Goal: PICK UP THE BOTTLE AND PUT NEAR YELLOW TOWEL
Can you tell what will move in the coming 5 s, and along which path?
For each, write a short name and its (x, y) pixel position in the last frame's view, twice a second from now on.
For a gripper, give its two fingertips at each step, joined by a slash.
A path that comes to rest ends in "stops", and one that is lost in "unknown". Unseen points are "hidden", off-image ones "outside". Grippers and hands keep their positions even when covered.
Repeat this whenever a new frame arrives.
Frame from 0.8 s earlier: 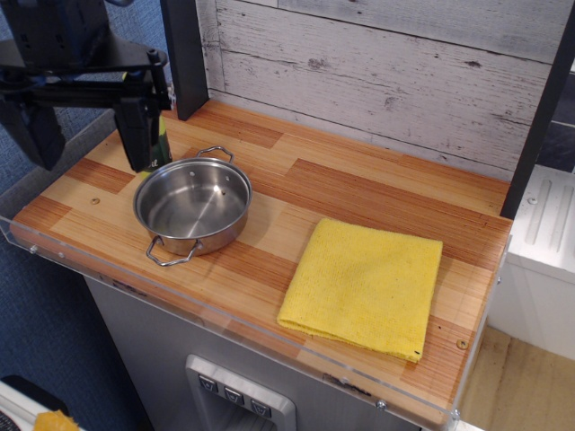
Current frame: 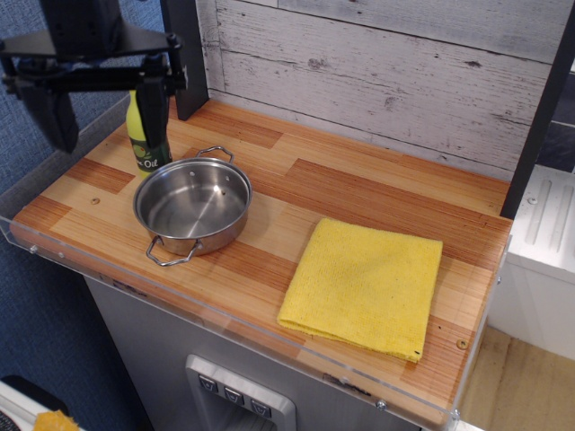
yellow-green olive oil bottle: (146, 128) (146, 128) (146, 128) (146, 128) (146, 128) (152, 126) (151, 119) (168, 90) (231, 94) (297, 113) (331, 139)
black two-finger robot gripper: (68, 150)/(155, 145) (79, 109)/(156, 99) (93, 79)/(159, 63) (106, 92)/(169, 76) (120, 100)/(167, 88) (131, 95)/(159, 88) (130, 84)/(155, 77) (147, 48)/(172, 42) (210, 48)/(236, 42) (278, 67)/(305, 62) (313, 96)/(340, 91)

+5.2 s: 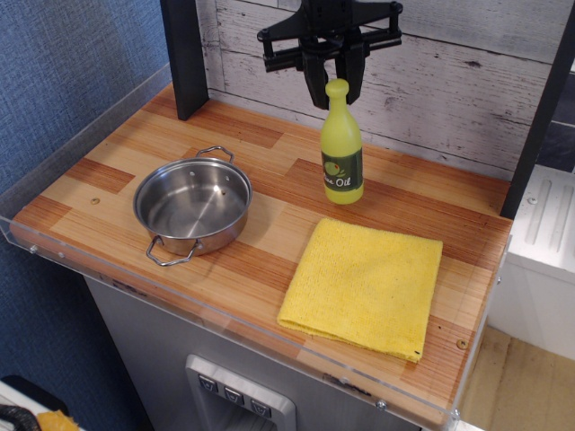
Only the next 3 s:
yellow-green olive oil bottle: (341, 149) (347, 163) (342, 166) (345, 167) stops
black two-finger robot gripper: (323, 108)/(350, 102) (329, 121)/(356, 117) (314, 127)/(364, 119) (302, 104)/(363, 92) (276, 75)/(343, 57) (194, 46)/(265, 31) (138, 37)/(212, 25)

